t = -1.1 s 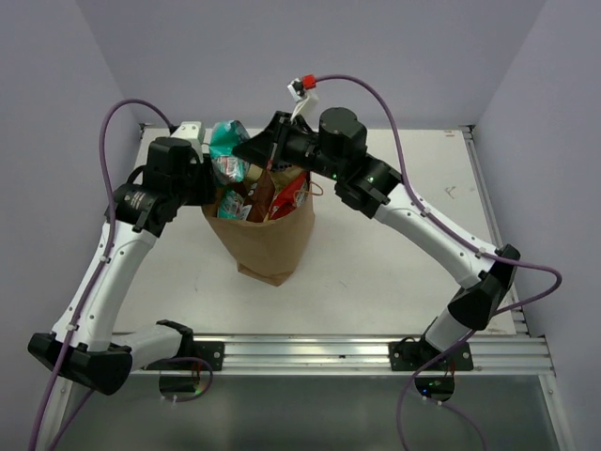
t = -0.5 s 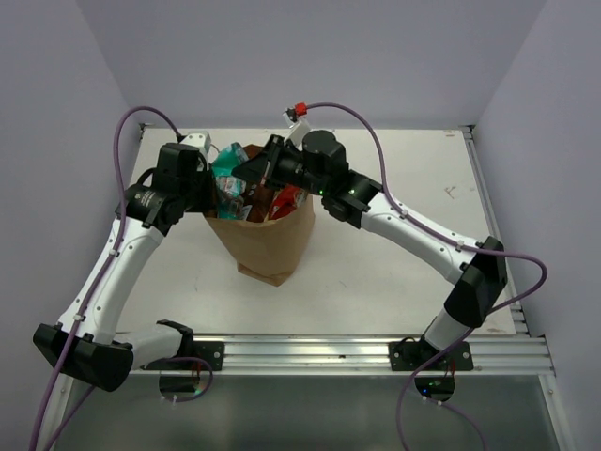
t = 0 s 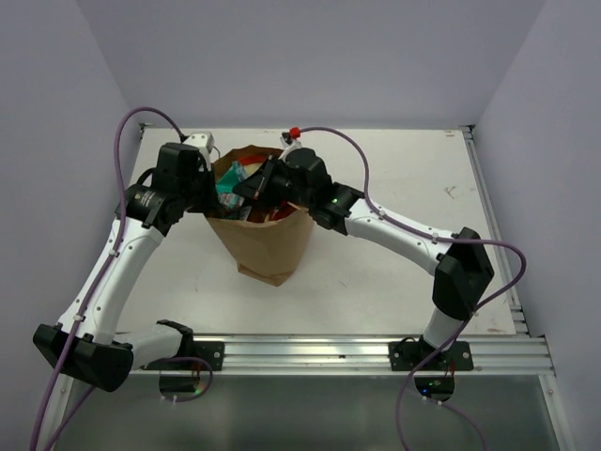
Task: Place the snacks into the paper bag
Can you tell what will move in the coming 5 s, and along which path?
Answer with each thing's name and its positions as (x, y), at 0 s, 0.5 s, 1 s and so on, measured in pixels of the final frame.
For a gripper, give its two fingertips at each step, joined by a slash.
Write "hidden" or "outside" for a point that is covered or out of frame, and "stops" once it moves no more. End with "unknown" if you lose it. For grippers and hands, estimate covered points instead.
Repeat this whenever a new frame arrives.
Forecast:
robot's left gripper: (216, 200)/(216, 200) (220, 200)/(220, 200) (219, 202)/(219, 202) (219, 202)/(219, 202) (220, 202)/(221, 202) (219, 203)/(219, 203) (218, 199)/(221, 199) (216, 191)/(220, 191) (189, 173)/(219, 172) (128, 167)/(173, 159) (68, 189)/(118, 174)
robot's right gripper: (235, 190)/(236, 191) (239, 189)/(241, 190) (239, 191)/(241, 192) (235, 186)/(247, 188) (236, 178)/(247, 179) (255, 195)/(255, 195) (245, 187)/(255, 187) (234, 179)/(243, 177) (230, 186)/(249, 179) (301, 134)/(342, 122) (408, 166)/(455, 168)

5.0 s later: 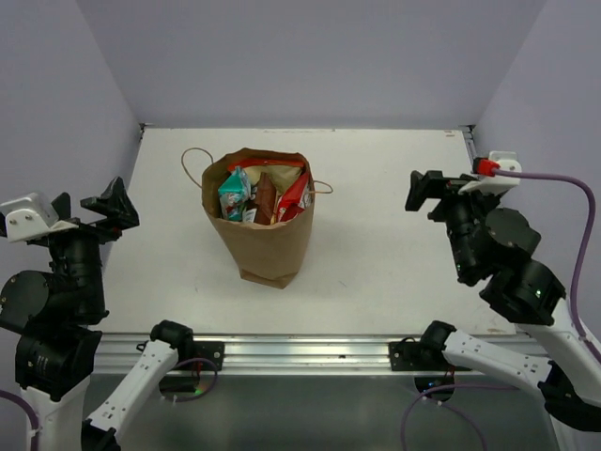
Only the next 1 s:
robot's left gripper: (68, 190)/(118, 175) (63, 181)/(113, 164) (65, 178)/(114, 160)
robot's right gripper: (414, 169)/(460, 171) (454, 186)/(501, 193) (455, 186)/(503, 193)

